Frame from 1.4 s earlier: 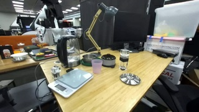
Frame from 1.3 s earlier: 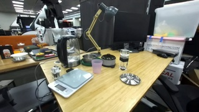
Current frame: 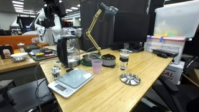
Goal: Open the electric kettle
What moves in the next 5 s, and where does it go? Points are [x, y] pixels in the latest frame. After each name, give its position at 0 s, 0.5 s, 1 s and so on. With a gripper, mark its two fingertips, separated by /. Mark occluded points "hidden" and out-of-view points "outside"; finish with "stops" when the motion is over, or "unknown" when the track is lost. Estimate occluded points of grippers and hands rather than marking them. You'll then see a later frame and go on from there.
black robot gripper: [48, 18]/[63, 19] [49, 24]/[63, 25] [50, 30]/[63, 30] [52, 32]/[62, 32] [54, 35]/[61, 35] [57, 36]/[60, 36] [58, 36]/[59, 36] [55, 37]/[57, 37] [55, 39]/[58, 39] [56, 41]/[58, 41] [57, 42]/[59, 41]

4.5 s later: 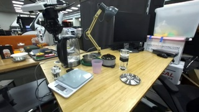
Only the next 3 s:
glass electric kettle with black handle and hinged lid: [69, 51] [69, 51] [70, 50] [71, 48] [72, 46] stops
black robot gripper: [56, 41]/[58, 41] [56, 42]/[59, 41] [58, 39]/[60, 39] [59, 36]/[61, 36] [59, 33]/[61, 33] [48, 28]/[50, 28] [37, 23]/[39, 23]

